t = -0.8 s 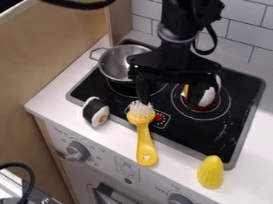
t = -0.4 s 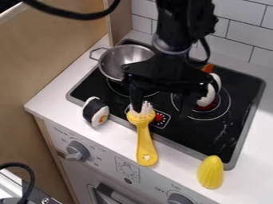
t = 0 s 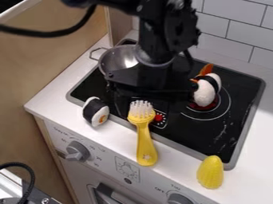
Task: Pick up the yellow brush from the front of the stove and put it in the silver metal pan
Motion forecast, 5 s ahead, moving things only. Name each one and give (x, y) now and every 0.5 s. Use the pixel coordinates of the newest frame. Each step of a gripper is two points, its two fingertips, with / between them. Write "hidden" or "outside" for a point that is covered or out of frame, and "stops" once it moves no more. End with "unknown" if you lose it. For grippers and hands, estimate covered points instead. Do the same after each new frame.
yellow brush with white bristles: (143, 132) (143, 132) (143, 132) (150, 129) (146, 134) (150, 107) (148, 84) (137, 65) (126, 47) (127, 50) (128, 53)
black robot gripper: (122, 116)/(169, 121) (120, 129)/(165, 134) (122, 140)/(165, 143) (138, 140)/(164, 143) (136, 144)/(156, 146) (138, 117)/(160, 119) (136, 93)/(158, 95) (127, 73)/(146, 75) (118, 52)/(134, 55) (121, 53)/(145, 56) (124, 53)/(156, 57)

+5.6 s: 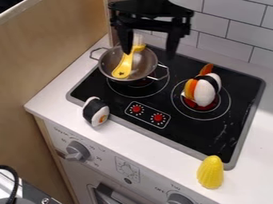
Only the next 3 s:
black robot gripper: (127, 54)/(169, 59) (127, 52)/(166, 58) (126, 49)/(163, 57) (126, 62)/(161, 67) (134, 75)/(165, 81) (129, 78)/(161, 80) (128, 78)/(162, 81)

